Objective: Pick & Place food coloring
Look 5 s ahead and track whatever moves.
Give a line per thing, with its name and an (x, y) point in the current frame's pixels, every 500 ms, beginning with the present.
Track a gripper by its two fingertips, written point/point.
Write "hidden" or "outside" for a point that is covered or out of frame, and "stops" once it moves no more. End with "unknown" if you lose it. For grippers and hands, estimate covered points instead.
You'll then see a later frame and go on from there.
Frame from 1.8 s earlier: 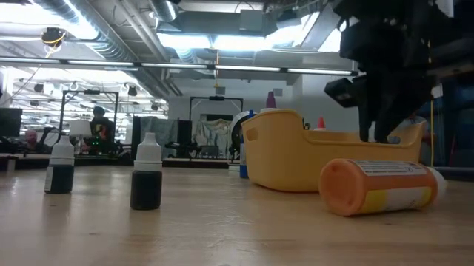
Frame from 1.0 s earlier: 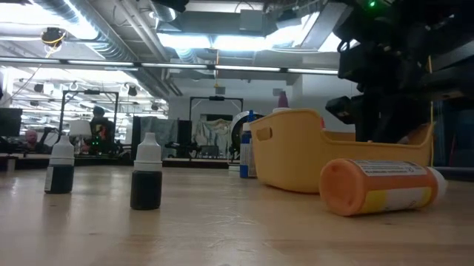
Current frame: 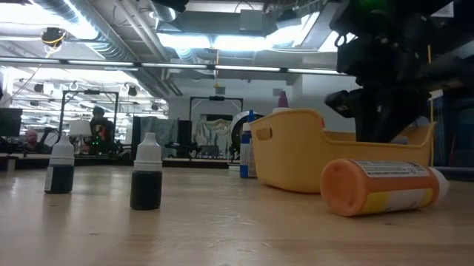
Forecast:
orange food coloring bottle: (383, 188) (383, 188) (383, 188) (383, 188) (383, 188) (383, 188) (383, 188) (383, 188) (386, 188) (387, 188) (394, 184)
robot's right gripper: (375, 155)/(362, 155) (363, 109)/(350, 109) (430, 46)/(373, 58) (451, 94)/(383, 101) (464, 108)/(387, 115) outside/(399, 137) outside/(411, 176) outside/(416, 195) (460, 195)/(421, 191) (464, 217)/(423, 211) (451, 213)/(437, 211)

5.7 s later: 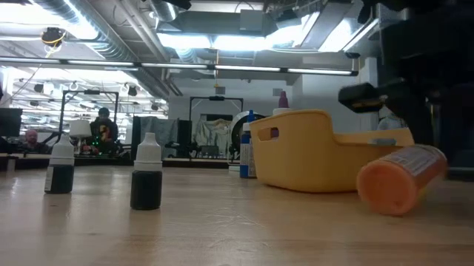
orange food coloring bottle: (404, 178) (416, 170) (429, 161) (438, 163) (440, 179) (455, 183) (470, 184) (464, 188) (461, 187) stops
robot's right gripper: (445, 181)/(437, 180) (424, 132)/(419, 132) (453, 113)/(448, 114) (462, 113)/(460, 113) outside outside outside/(471, 173) outside/(449, 190) outside/(442, 191) outside/(431, 188) outside/(430, 188)

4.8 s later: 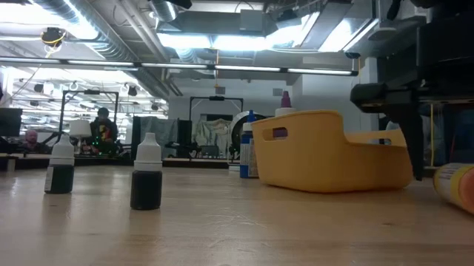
orange food coloring bottle: (461, 187) (460, 179) (463, 170) (400, 177) (376, 180) stops
robot's right gripper: outside/(424, 187) outside/(443, 190) outside/(461, 190) (453, 128)/(451, 128) (443, 99)/(440, 99) (377, 80)/(376, 80) (361, 81)/(361, 81) (350, 77)/(349, 78) (441, 63)/(435, 65) outside/(427, 103) (445, 151)/(398, 154)

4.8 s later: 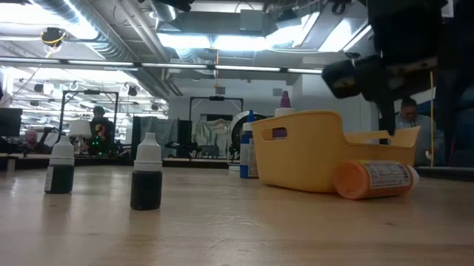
orange food coloring bottle: (376, 180) (376, 180) (397, 182) (418, 185) (408, 185) (393, 183) (387, 141) (379, 92) (358, 56) (318, 56) (300, 38)
yellow plastic basket: (334, 151) (332, 151) (328, 151) (327, 151) (324, 151) (316, 151) stops
robot's left gripper: (191, 11)/(194, 4) (191, 10)/(194, 2) (191, 10)/(194, 2) (191, 10)/(194, 2) (191, 10)/(194, 2) (191, 10)/(194, 1) (191, 10)/(194, 1) (192, 9)/(195, 1) (208, 2)/outside (226, 17)/outside (238, 10)/outside
robot's right gripper: (445, 133)/(397, 137) (426, 165)/(385, 165) (435, 178)/(392, 178) (467, 173)/(399, 179) (454, 195)/(382, 194) (433, 211)/(393, 209) (429, 190)/(391, 189) (411, 101)/(383, 106) (371, 65)/(353, 68) (333, 68)/(317, 66) (323, 64)/(305, 59)

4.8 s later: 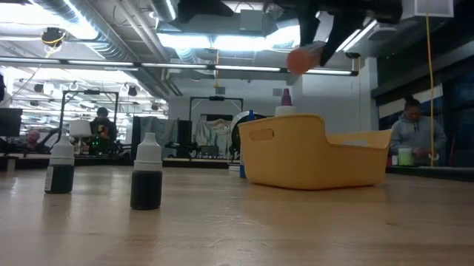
orange food coloring bottle: (309, 58) (287, 7) hidden hidden hidden hidden hidden hidden hidden hidden hidden
robot's left gripper: (234, 15)/outside (238, 16)/outside outside outside outside outside outside outside outside outside outside
robot's right gripper: (324, 68)/(308, 64) (303, 32)/(286, 23) outside outside outside outside outside outside outside outside outside

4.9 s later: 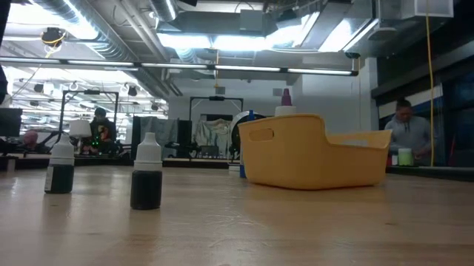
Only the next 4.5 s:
orange food coloring bottle: hidden hidden hidden (272, 29) (267, 88) (269, 108) (271, 127) (270, 142) stops
robot's left gripper: outside outside outside (266, 13)/(265, 4) (265, 66)/(265, 60) (268, 84)/(268, 79) (271, 101)/(270, 97) (274, 121)/(272, 120) (273, 123)/(270, 120) (279, 89)/(275, 83)
robot's right gripper: outside outside outside outside outside/(379, 5) outside outside outside stops

